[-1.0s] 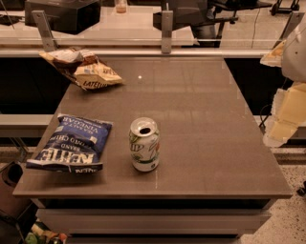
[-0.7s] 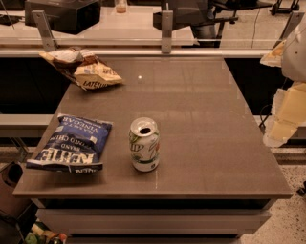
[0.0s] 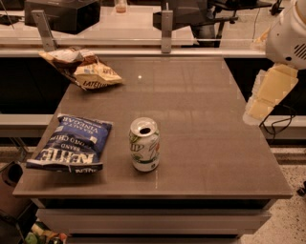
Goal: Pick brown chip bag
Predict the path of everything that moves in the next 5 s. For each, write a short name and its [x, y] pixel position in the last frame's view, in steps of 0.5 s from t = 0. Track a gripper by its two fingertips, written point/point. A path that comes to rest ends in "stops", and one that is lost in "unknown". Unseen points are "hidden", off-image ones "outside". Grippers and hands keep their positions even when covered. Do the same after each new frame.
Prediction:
robot gripper: [250, 121]/[252, 46] [216, 110]/[235, 43] [187, 102]/[213, 42] [160, 95]/[188, 42] [150, 92]/[177, 41] [135, 91]/[160, 43] [118, 90]/[141, 46] [106, 88]/[128, 48] [91, 88]/[113, 51] [83, 88]/[104, 53] [78, 87]/[98, 53]

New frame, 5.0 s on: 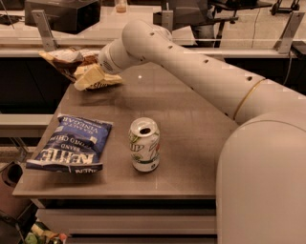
brown chip bag: [82, 69] [82, 67] [81, 65] [80, 65] [79, 64] [79, 64] [79, 62] [76, 57] [75, 51] [77, 40] [80, 29]
robot gripper: [78, 87]/[98, 53] [74, 83]/[92, 54] [72, 82]/[87, 57] [75, 78]/[82, 62] [76, 76]/[80, 65] [76, 76]/[80, 65] [76, 72]/[80, 62] [76, 61]/[80, 54] [76, 53]/[80, 47] [79, 42]/[82, 36] [82, 32]/[86, 26]

